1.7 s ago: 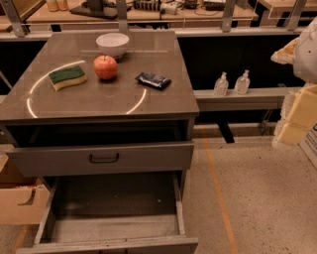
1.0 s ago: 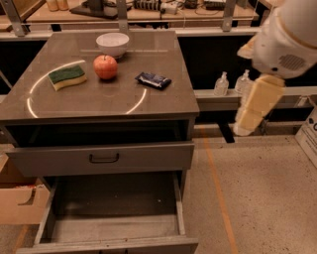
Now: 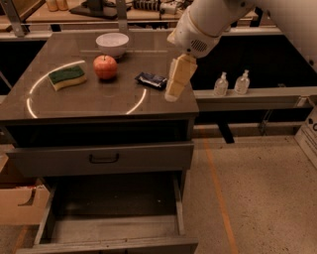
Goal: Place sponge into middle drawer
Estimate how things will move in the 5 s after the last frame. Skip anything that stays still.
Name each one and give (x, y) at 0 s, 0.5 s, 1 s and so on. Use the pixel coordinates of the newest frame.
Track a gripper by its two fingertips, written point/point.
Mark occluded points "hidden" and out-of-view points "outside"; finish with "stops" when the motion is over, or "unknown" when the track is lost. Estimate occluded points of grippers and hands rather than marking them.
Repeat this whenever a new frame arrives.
robot gripper: (171, 98)/(168, 39) (159, 86)/(158, 31) (145, 78)/(144, 30) (128, 75)/(125, 28) (113, 77)/(112, 31) (102, 82)/(103, 36) (95, 88)/(97, 42) (84, 85)/(85, 39) (79, 89)/(79, 45) (74, 94)/(74, 53) (69, 96)/(68, 63)

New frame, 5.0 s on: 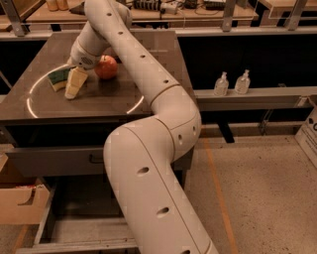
green and yellow sponge: (66, 78) (68, 76) (69, 74) (90, 54) (112, 35) (132, 38) (140, 72) (142, 90) (143, 105) (143, 143) (142, 169)
robot gripper: (69, 96)/(68, 63) (70, 87)/(69, 62) (71, 78)/(70, 62) (93, 60)/(95, 41) (116, 43)/(121, 21) (136, 47)/(140, 21) (144, 81)/(143, 54) (146, 99)/(145, 72) (146, 113)/(147, 87) (143, 152)/(149, 125) (142, 179)/(149, 152)

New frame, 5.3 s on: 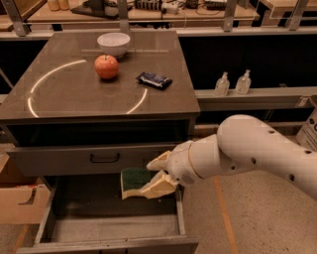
green and yellow sponge: (141, 183) (138, 190) (140, 196) (138, 202) (130, 210) (131, 211) (132, 211) (131, 208) (130, 205) (130, 203) (130, 202)
robot gripper: (141, 192)/(148, 167) (138, 199)/(145, 175) (139, 206)/(147, 184) (137, 211)/(144, 190) (131, 217)/(136, 198) (130, 218)/(136, 199) (130, 219)/(137, 200) (129, 216)/(136, 197) (127, 215)/(137, 191) (126, 217)/(140, 184) (130, 216)/(143, 183)

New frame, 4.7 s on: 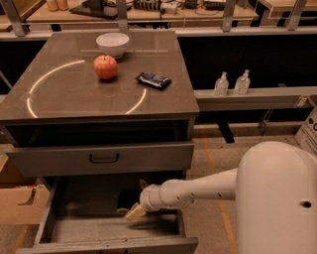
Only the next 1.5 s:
robot gripper: (126, 218)/(141, 181) (131, 215)/(145, 185) (137, 212)/(148, 188) (141, 210)/(151, 190)

